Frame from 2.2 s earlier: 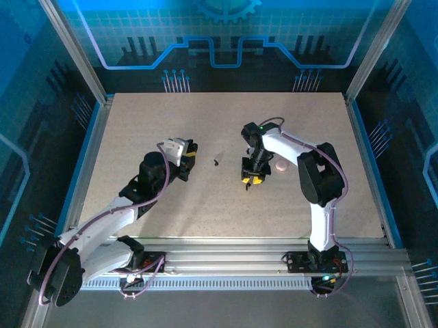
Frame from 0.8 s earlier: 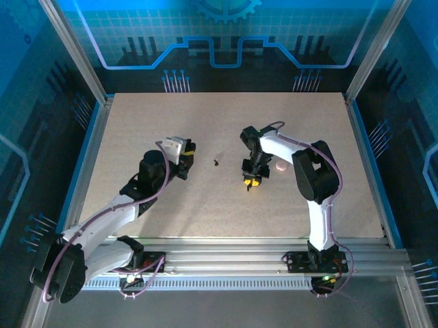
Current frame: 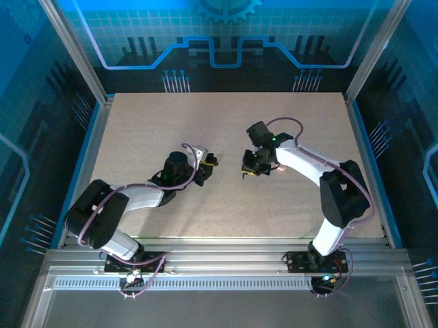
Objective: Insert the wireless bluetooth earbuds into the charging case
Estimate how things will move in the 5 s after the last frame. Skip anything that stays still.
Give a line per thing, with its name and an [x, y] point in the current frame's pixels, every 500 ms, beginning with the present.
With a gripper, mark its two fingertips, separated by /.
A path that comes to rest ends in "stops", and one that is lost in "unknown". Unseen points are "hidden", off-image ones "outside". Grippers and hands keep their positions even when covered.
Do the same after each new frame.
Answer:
black charging case: [211, 161] [218, 158] [220, 157] [222, 156] stops
black earbud: [245, 174] [236, 160] [232, 158] [229, 156] [226, 155] stops
robot's left gripper: [209, 164]/[212, 165] [217, 162]/[220, 164] [223, 161]/[225, 163] [225, 160]/[227, 162] [225, 158]/[227, 160] [225, 157]/[227, 159] [225, 155]/[227, 158] [225, 153]/[227, 155] [224, 154]/[226, 157] stops
robot's right gripper: [246, 170]/[248, 171] [237, 157]/[239, 158] [228, 147]/[230, 147] [227, 147]/[229, 147] [228, 148]/[231, 148] [228, 148]/[231, 148] [227, 148]/[231, 148] [223, 147]/[232, 146] [235, 148]/[243, 149] [228, 154]/[234, 156] [226, 154]/[231, 156]

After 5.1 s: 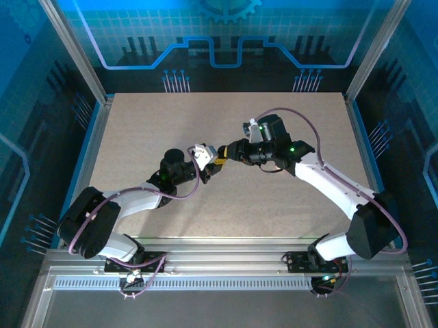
black charging case: [223, 153] [224, 153] [224, 154] [202, 148] [181, 148] [172, 148] stops
black earbud: [225, 155] [226, 155] [226, 156] [204, 150] [183, 150] [175, 150] stops
robot's left gripper: [223, 156]/[225, 159] [223, 156]/[225, 159] [224, 157]/[226, 160] [202, 151]/[204, 153] [174, 152]/[177, 153] [171, 153]/[174, 154] stops
robot's right gripper: [225, 154]/[231, 156] [223, 151]/[228, 153] [223, 151]/[227, 153] [229, 147]/[234, 148] [220, 153]/[227, 154] [213, 159]/[219, 159] [211, 162]/[218, 162] [208, 161]/[212, 161] [204, 166]/[209, 165] [205, 168]/[209, 167] [212, 162]/[219, 164]

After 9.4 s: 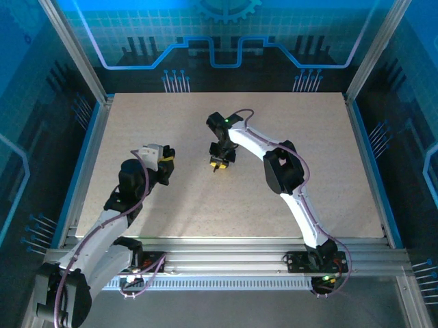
black charging case: [168, 152] [176, 156] [184, 159] [199, 161] [209, 159] [212, 156] [213, 154] [213, 153] [213, 153] [213, 148] [219, 156]
black earbud: [171, 154] [179, 158] [187, 161] [201, 163] [211, 161] [214, 158] [215, 156] [215, 155] [215, 155] [215, 150] [221, 158]
black earbud: [216, 168] [218, 166] [219, 163] [222, 154] [220, 151] [217, 151] [215, 151] [214, 151] [211, 152] [211, 148] [217, 154]
robot's left gripper: [168, 157]/[171, 158] [168, 157]/[171, 158] [181, 162]/[184, 163] [200, 166]/[203, 168] [209, 163]/[212, 165] [211, 159]/[213, 161] [212, 158]/[214, 160] [213, 157]/[215, 159] [213, 156]/[215, 158] [213, 152]/[215, 155] [218, 159]/[219, 162]
robot's right gripper: [215, 166]/[220, 167] [216, 168]/[219, 168] [219, 163]/[222, 164] [223, 148]/[226, 149] [222, 148]/[226, 148] [218, 146]/[222, 146] [218, 145]/[222, 145] [217, 146]/[221, 146] [215, 149]/[222, 149] [222, 144]/[234, 144] [228, 142]/[237, 143]

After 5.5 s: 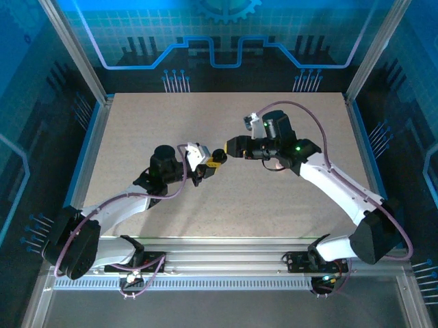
black charging case: [219, 157] [219, 157] [219, 157] [221, 157] [224, 158] [228, 159] [231, 161] [231, 162] [231, 163] [231, 165] [235, 164]
black earbud: [221, 159] [221, 159] [221, 159] [223, 160] [226, 160] [229, 162] [232, 163] hidden hidden hidden hidden
black earbud: [217, 156] [217, 156] [217, 156] [219, 156] [222, 156] [226, 158] [229, 159] hidden hidden hidden hidden
robot's left gripper: [218, 160]/[219, 163] [218, 160]/[219, 163] [218, 161]/[219, 164] [218, 161]/[219, 164] [226, 161]/[227, 164] [228, 162]/[229, 165] [230, 164]/[230, 167] [229, 164]/[230, 168] [229, 166]/[230, 169] stops
robot's right gripper: [226, 148]/[234, 149] [224, 157]/[232, 157] [225, 156]/[234, 156] [224, 153]/[233, 154] [227, 148]/[234, 148] [240, 158]/[244, 148] [239, 174]/[242, 156] [235, 173]/[237, 156] [237, 174]/[237, 160] [236, 170]/[236, 157] [235, 167]/[235, 163]

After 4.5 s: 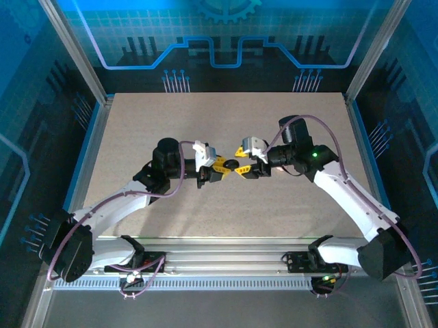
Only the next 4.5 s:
black charging case: [231, 165] [235, 164] [240, 164] [248, 165] [257, 166] [263, 167] stops
robot's left gripper: [229, 166]/[230, 170] [229, 165]/[230, 171] [217, 147]/[228, 167] [173, 142]/[196, 148] [153, 149]/[177, 149] [138, 155]/[163, 152] [134, 154]/[158, 149] [132, 164]/[156, 159] [139, 164]/[162, 162] [137, 152]/[161, 150]
robot's right gripper: [236, 170]/[236, 157] [235, 167]/[235, 163] [247, 165]/[248, 162] [256, 176]/[258, 174] [258, 170]/[260, 169] [263, 168]/[267, 166] [265, 166]/[271, 161] [281, 152]/[302, 144] [300, 162]/[324, 163] [287, 157]/[309, 155]

